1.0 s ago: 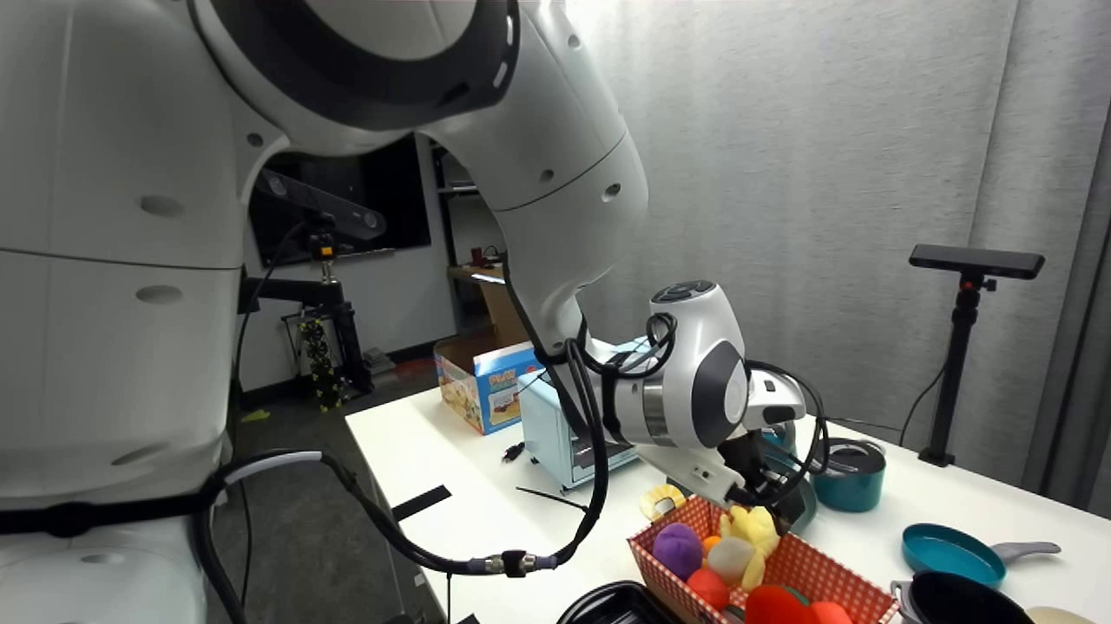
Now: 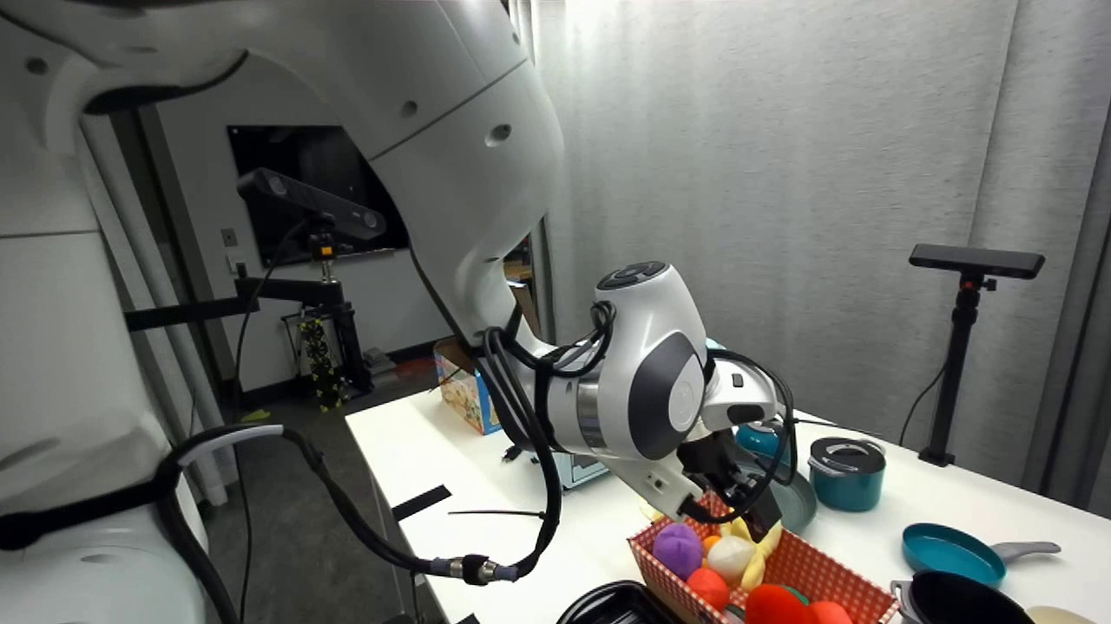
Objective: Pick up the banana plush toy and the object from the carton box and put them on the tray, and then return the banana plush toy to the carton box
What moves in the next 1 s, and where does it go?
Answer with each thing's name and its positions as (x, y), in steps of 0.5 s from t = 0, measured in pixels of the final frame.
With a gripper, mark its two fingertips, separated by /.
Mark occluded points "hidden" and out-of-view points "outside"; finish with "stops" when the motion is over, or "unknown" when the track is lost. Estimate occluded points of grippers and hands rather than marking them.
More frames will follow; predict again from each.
gripper: (757, 533)/(702, 495) (733, 538)/(679, 497) (729, 529)/(674, 490)

